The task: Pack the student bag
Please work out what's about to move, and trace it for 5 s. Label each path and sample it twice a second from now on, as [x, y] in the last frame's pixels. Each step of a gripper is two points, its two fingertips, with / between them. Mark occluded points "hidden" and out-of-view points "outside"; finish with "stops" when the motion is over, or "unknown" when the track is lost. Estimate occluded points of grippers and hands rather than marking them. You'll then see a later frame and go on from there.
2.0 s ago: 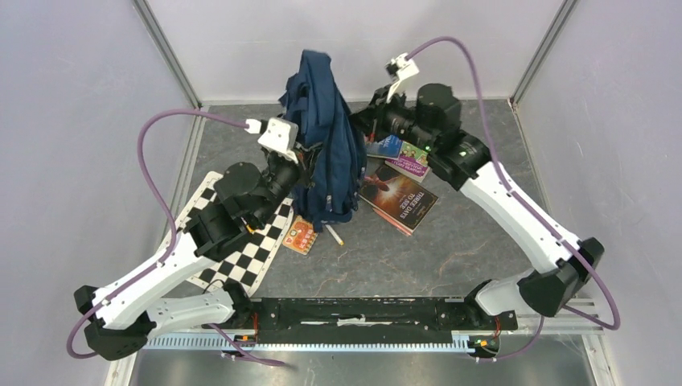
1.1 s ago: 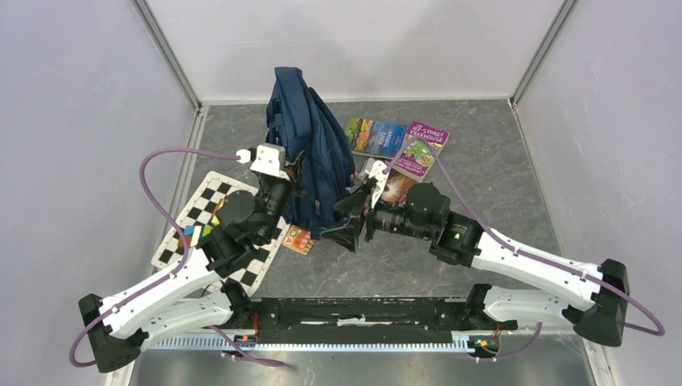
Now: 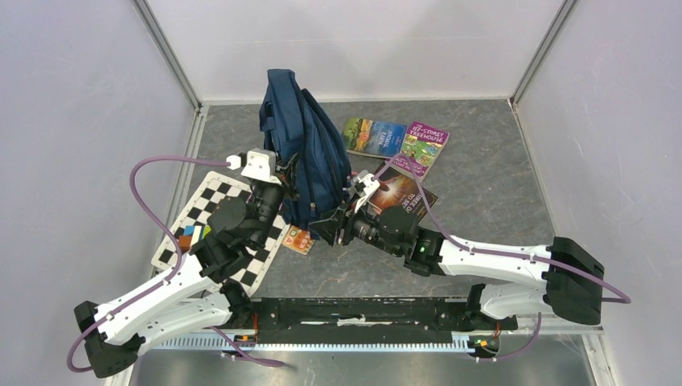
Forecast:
robot's left gripper: [295, 151]/[295, 151] [294, 151]/[294, 151] [294, 151]/[294, 151] [296, 152]/[296, 152] [306, 157]/[306, 157] [308, 158]/[315, 161] [295, 158]/[315, 169] [297, 150]/[309, 154] [302, 162]/[302, 162] [307, 166]/[307, 166] [310, 175]/[310, 175]
robot's right gripper: [310, 223]/[320, 215] [305, 217]/[317, 210] [310, 209]/[310, 208] [312, 213]/[312, 213] [309, 206]/[309, 206] [313, 189]/[313, 189] [311, 173]/[311, 173] [313, 175]/[313, 175] [318, 172]/[318, 172] [315, 157]/[315, 157] [325, 137]/[325, 137]

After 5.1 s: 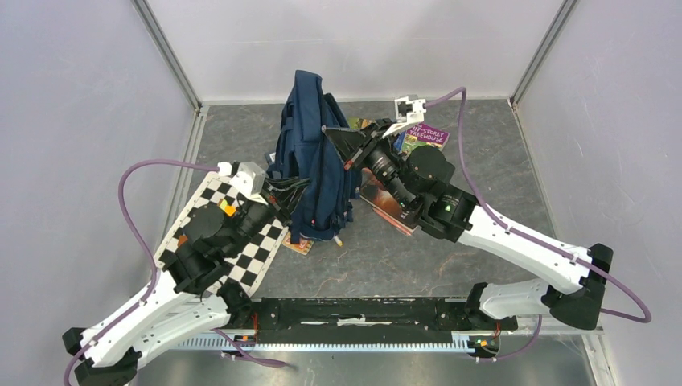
navy blue backpack: [317, 158] [309, 163] [312, 162] [325, 161] [324, 168] [322, 174] [318, 182] [313, 195] stops
robot's left gripper: [311, 178]/[311, 178] [294, 184]/[294, 184] [264, 184]/[276, 190] [268, 128]/[306, 140] [309, 141]/[318, 144] [311, 147]/[313, 148] [297, 167]/[299, 168] [284, 186]/[285, 188] [285, 195]/[286, 197] [287, 194]/[289, 196] [286, 187]/[288, 190]
robot's right gripper: [329, 127]/[329, 127] [323, 99]/[323, 99] [308, 83]/[308, 83] [323, 91]/[323, 91] [327, 99]/[327, 99] [313, 81]/[313, 81] [300, 80]/[323, 69] [345, 116]/[370, 81] [332, 163]/[336, 130] [322, 163]/[323, 143] [317, 138]/[317, 138]

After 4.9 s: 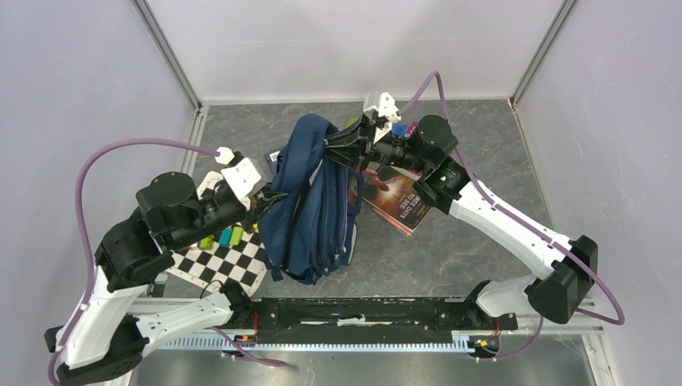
robot's left gripper: [288, 189]/[290, 192] [277, 182]/[279, 184] [266, 133]/[297, 164] [329, 131]/[351, 162] [327, 143]/[354, 165] [311, 141]/[340, 160] [310, 145]/[310, 145] [298, 142]/[298, 142] [306, 150]/[318, 159] [259, 125]/[297, 146] [255, 140]/[294, 157]
robot's right gripper: [315, 144]/[315, 144] [329, 116]/[329, 116] [342, 118]/[342, 118] [343, 118]/[343, 118] [344, 118]/[344, 118] [342, 119]/[342, 119] [346, 126]/[346, 126] [350, 147]/[350, 147] [352, 165]/[372, 149] [366, 152]/[393, 131] [397, 146]/[426, 135]

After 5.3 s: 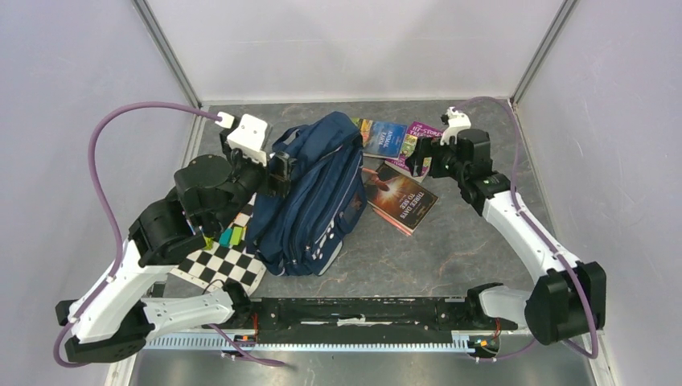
navy blue backpack: [307, 195] [309, 178] [314, 159] [318, 140] [295, 143] [277, 158] [279, 168] [277, 176] stops
blue Animal Farm book: [375, 138] [375, 138] [375, 138] [375, 138] [371, 142] [366, 146] [360, 149] [359, 149] [356, 121] [353, 88] [363, 201]
robot's left gripper: [266, 146]/[295, 158] [290, 138]/[291, 138] [303, 113]/[304, 113] [276, 89]/[277, 89] [240, 68]/[241, 68] [231, 117]/[232, 117] [239, 124]/[240, 124] [234, 129]/[235, 129] [229, 133]/[230, 133] [233, 132]/[234, 132] [234, 129]/[234, 129]
robot's right gripper: [406, 161]/[432, 159] [388, 144]/[411, 138] [386, 103]/[405, 98] [383, 120]/[400, 118] [388, 136]/[401, 133] [383, 143]/[393, 142] [382, 145]/[385, 146] [385, 146]/[385, 146] [410, 80]/[410, 80] [387, 79]/[387, 79] [390, 97]/[390, 97]

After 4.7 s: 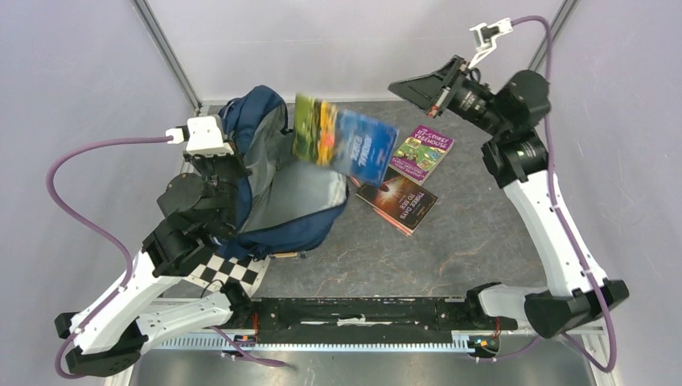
navy blue backpack: [277, 176] [278, 177] [278, 177] [279, 178] [281, 177] [280, 178] [279, 179] [284, 179] [289, 179] stops
blue Animal Farm book: [344, 140] [378, 248] [403, 329] [403, 329] [401, 329] [401, 326] [392, 222] [374, 186] [350, 176] [325, 185] [297, 185]
robot's left gripper: [230, 131]/[231, 131] [233, 129]/[233, 129] [224, 132]/[225, 132] [230, 134]/[231, 134] [231, 134]/[232, 134] [228, 136]/[228, 136] [227, 138]/[228, 138] [248, 135]/[248, 135] [254, 130]/[254, 130] stops
robot's right gripper: [391, 84]/[391, 84] [386, 136]/[389, 135] [398, 221]/[419, 213] [405, 292]/[423, 288] [399, 302]/[407, 298] [401, 298]/[401, 298] [397, 200]/[397, 200] [415, 106]/[415, 106] [373, 139]/[373, 139] [346, 162]/[346, 162] [314, 161]/[315, 161]

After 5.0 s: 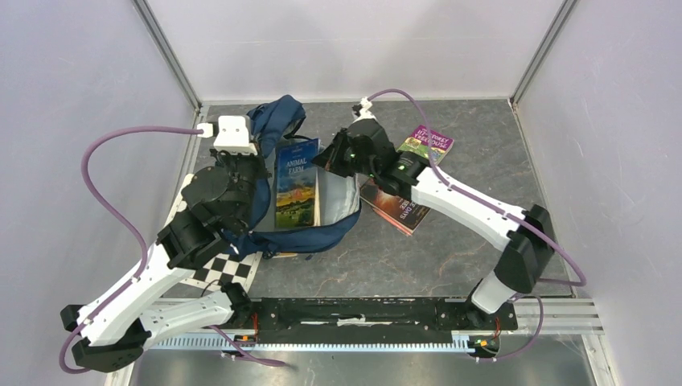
blue Animal Farm book: [297, 184] [274, 195] [267, 196] stops
purple Treehouse book: [421, 155] [421, 155] [420, 154] [419, 154] [418, 153] [415, 151] [417, 148] [424, 149] [419, 164] [414, 178] [410, 189]
robot's left gripper: [256, 132]/[257, 132] [264, 120]/[264, 120] [253, 118]/[253, 118] [243, 121]/[243, 121] [244, 122]/[244, 122] [242, 123]/[243, 123] [237, 125]/[237, 125] stops
robot's right gripper: [315, 161]/[315, 161] [319, 126]/[347, 125] [417, 131]/[449, 132] [416, 173]/[442, 174] [416, 171]/[437, 180] [422, 164]/[427, 167] [428, 158]/[428, 158] [438, 135]/[438, 135] [432, 184]/[432, 184] [422, 187]/[443, 189] [419, 175]/[432, 179]

